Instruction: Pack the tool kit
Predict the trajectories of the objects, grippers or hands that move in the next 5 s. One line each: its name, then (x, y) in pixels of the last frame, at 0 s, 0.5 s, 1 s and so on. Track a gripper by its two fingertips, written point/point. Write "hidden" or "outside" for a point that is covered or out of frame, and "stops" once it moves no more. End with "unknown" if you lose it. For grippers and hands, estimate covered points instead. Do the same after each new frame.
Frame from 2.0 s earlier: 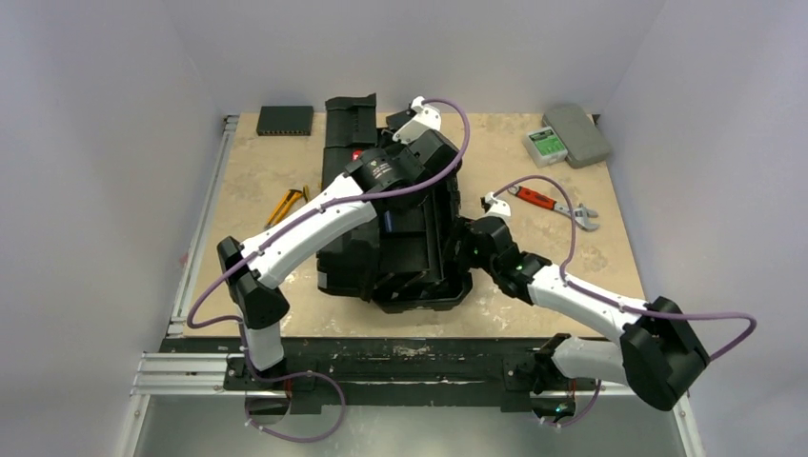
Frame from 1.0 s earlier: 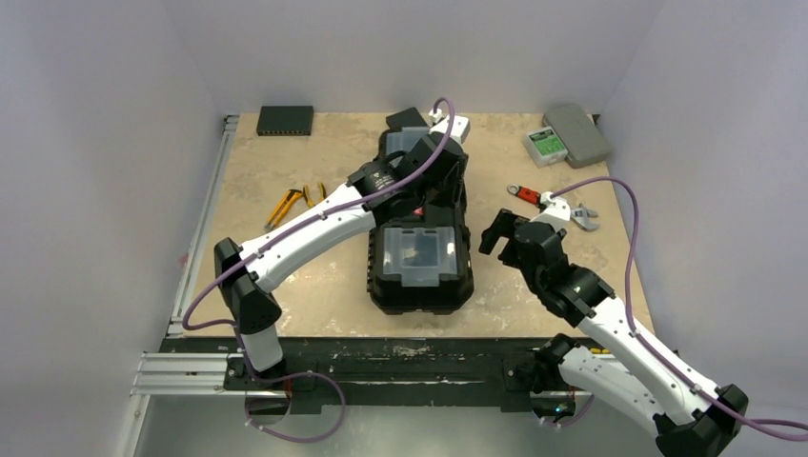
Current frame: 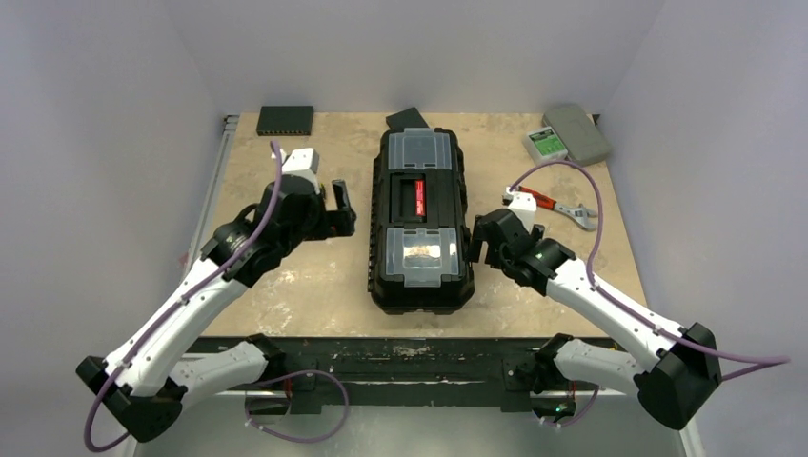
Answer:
black plastic toolbox: (420, 220) (399, 217) (378, 215) stops
robot's left gripper: (314, 216)/(354, 213) (322, 226)/(360, 227) (332, 226)/(367, 231) (343, 231)/(377, 242) (344, 233)/(377, 247) (352, 235)/(383, 250) (384, 250)/(405, 267) (413, 281)/(429, 294) (413, 285)/(425, 295) (418, 287)/(418, 287) (417, 285)/(417, 285)
robot's right gripper: (477, 249)/(513, 255) (409, 262)/(445, 258) (440, 245)/(474, 247) (444, 265)/(454, 267) (424, 269)/(424, 269) (413, 280)/(413, 280) (417, 281)/(417, 281) (418, 287)/(418, 287) (419, 285)/(419, 285) stops

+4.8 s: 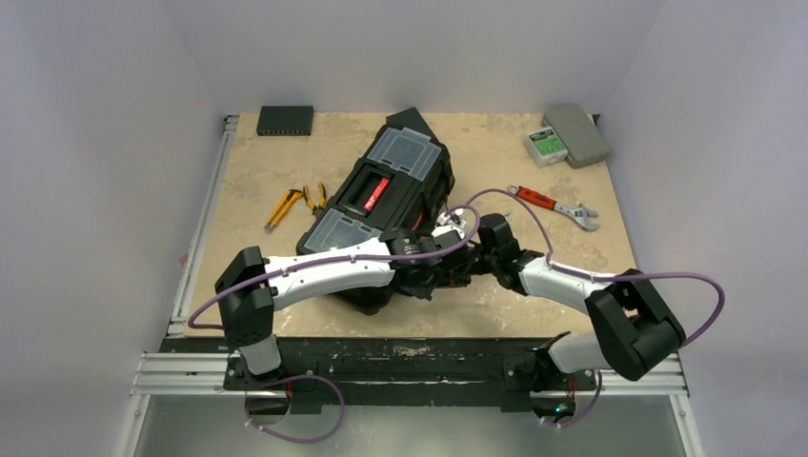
robot's left gripper: (418, 286)/(418, 286) (416, 284)/(416, 284) (408, 279)/(408, 279) (402, 279)/(402, 279) (401, 280)/(401, 280) (415, 289)/(415, 289) (420, 291)/(420, 291) (418, 282)/(418, 283) (415, 279)/(415, 279) (407, 274)/(407, 274) (395, 265)/(395, 265)
robot's right gripper: (423, 286)/(423, 286) (429, 286)/(429, 286) (432, 291)/(446, 292) (432, 285)/(447, 285) (432, 283)/(446, 284) (445, 276)/(463, 279) (448, 278)/(467, 282) (448, 278)/(468, 282) (438, 278)/(455, 281) (420, 288)/(436, 289) (401, 284)/(418, 285)

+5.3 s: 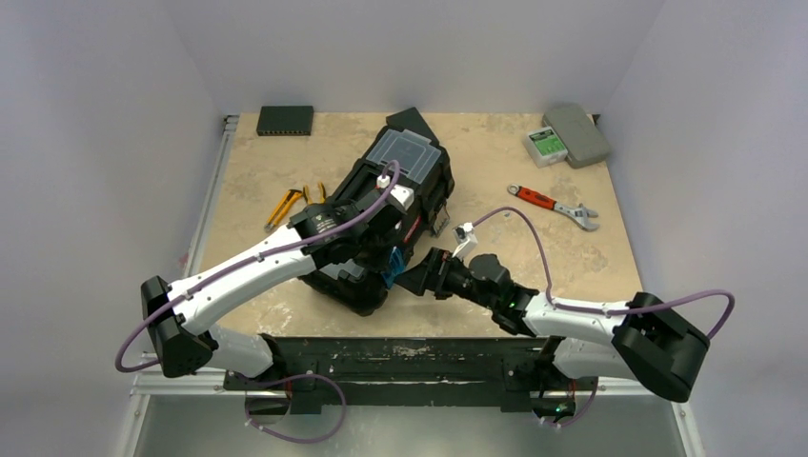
robot's left gripper: (386, 261)/(387, 261) (342, 232)/(382, 243) (283, 219)/(325, 213) (287, 231)/(320, 215) (300, 223)/(330, 209) (303, 224)/(333, 209) stops
robot's right gripper: (395, 279)/(413, 281) (390, 272)/(408, 274) (391, 269)/(410, 275) (395, 258)/(412, 270) (393, 259)/(408, 273) (382, 264)/(396, 279) (385, 262)/(398, 279) (386, 264)/(400, 281) (386, 264)/(400, 282) (389, 268)/(403, 285) (393, 267)/(408, 283)

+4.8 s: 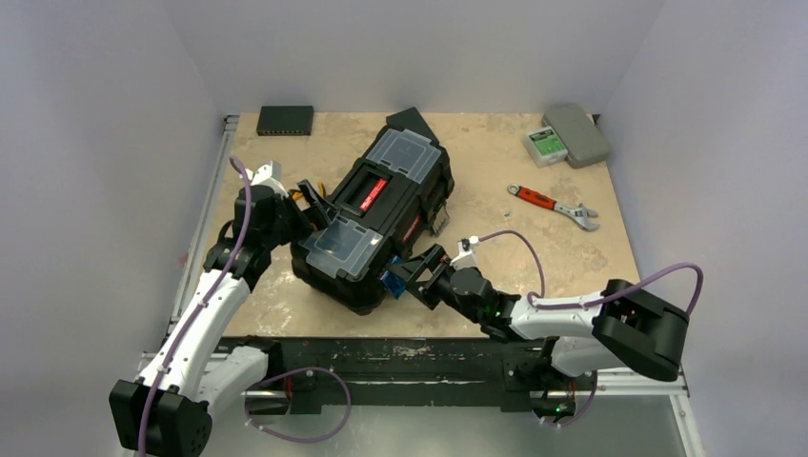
robot's left gripper: (308, 223)/(337, 210) (310, 223)/(339, 210) (313, 222)/(341, 210) (320, 226)/(349, 217) (328, 230)/(356, 223) (330, 237)/(358, 229) (296, 247)/(326, 233) (311, 236)/(334, 217) (327, 229)/(345, 212) (333, 226)/(349, 211) (335, 224)/(350, 209)
robot's right gripper: (390, 268)/(404, 285) (403, 262)/(420, 277) (432, 269)/(455, 285) (434, 278)/(461, 293) (441, 284)/(467, 298) (441, 288)/(466, 301) (455, 303)/(455, 303) (430, 291)/(430, 291) (427, 297)/(427, 297) stops

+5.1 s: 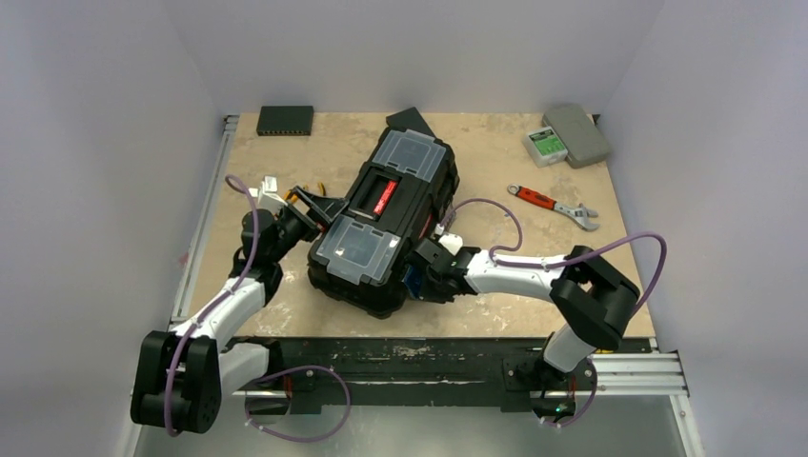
robot's left gripper: (335, 223)/(349, 208) (335, 218)/(347, 202) (328, 224)/(338, 203) (324, 230)/(333, 207) (320, 229)/(330, 206) (317, 227)/(327, 203) (318, 226)/(328, 203) (318, 232)/(327, 207) (317, 235)/(329, 209) (303, 249)/(328, 229) (305, 257)/(336, 244)
robot's right gripper: (424, 299)/(424, 299) (422, 299)/(422, 299) (418, 297)/(418, 297) (416, 295)/(416, 295) (416, 295)/(416, 295) (416, 293)/(416, 293) (418, 291)/(418, 291) (415, 286)/(415, 286) (416, 280)/(416, 280) (418, 272)/(418, 272) (432, 243)/(440, 244)

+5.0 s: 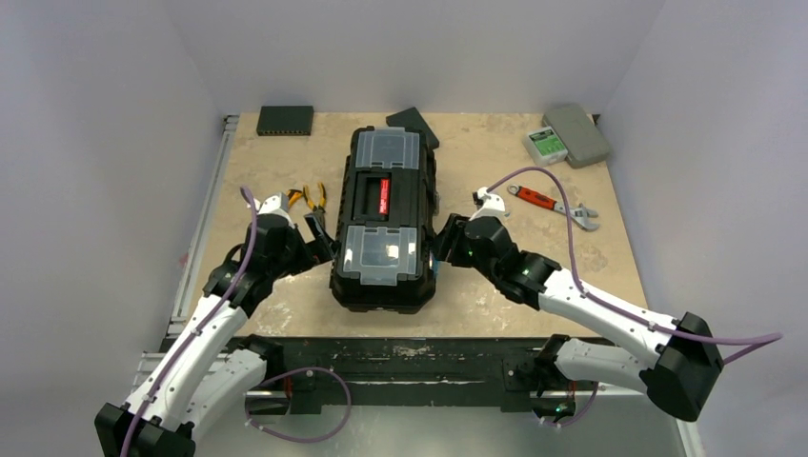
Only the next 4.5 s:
black plastic toolbox: (385, 220) (386, 220) (372, 222) (361, 223) (360, 223) stops
robot's left gripper: (306, 258)/(338, 246) (306, 259)/(339, 249) (298, 250)/(332, 241) (301, 248)/(335, 240) (318, 232)/(354, 231) (346, 215)/(383, 221) (352, 189)/(391, 198) (360, 191)/(397, 201) (369, 194)/(406, 207) (390, 197)/(423, 215)
robot's right gripper: (431, 242)/(447, 244) (440, 237)/(464, 242) (424, 246)/(445, 249) (402, 272)/(424, 270) (437, 231)/(460, 235) (451, 204)/(467, 215) (439, 185)/(439, 185) (419, 199)/(419, 199) (424, 210)/(424, 210) (429, 208)/(429, 208)

